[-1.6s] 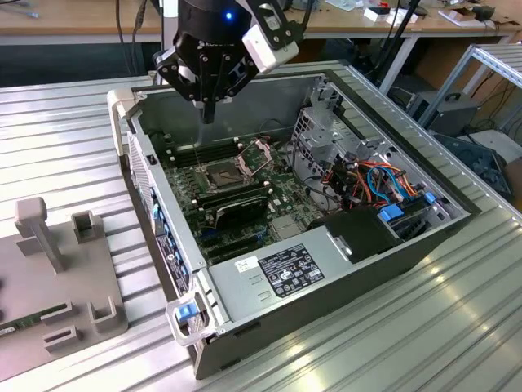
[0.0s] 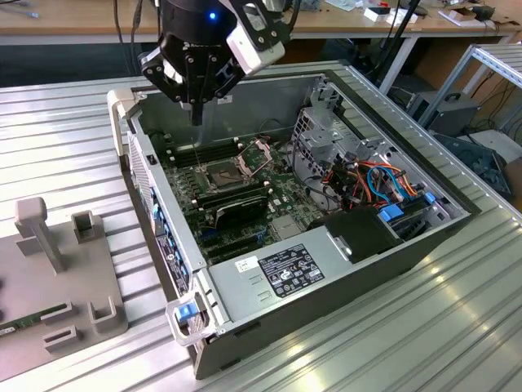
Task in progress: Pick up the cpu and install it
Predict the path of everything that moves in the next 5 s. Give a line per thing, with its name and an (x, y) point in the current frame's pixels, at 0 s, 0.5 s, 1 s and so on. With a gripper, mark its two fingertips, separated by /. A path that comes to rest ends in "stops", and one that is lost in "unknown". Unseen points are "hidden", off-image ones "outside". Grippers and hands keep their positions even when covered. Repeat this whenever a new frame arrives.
gripper: (193, 122)/(193, 122) (181, 124)/(180, 124) (165, 127)/(164, 127) (140, 132)/(140, 132) (114, 138)/(113, 138) (84, 144)/(83, 144) (57, 150)/(56, 150) (31, 155)/(30, 156) (0, 163)/outside outside outside

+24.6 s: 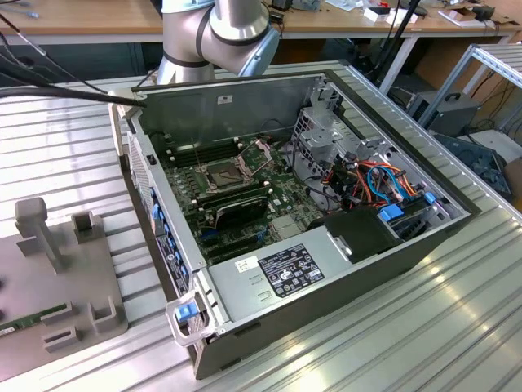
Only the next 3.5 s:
gripper: outside outside outside outside outside outside outside (20, 197)/outside

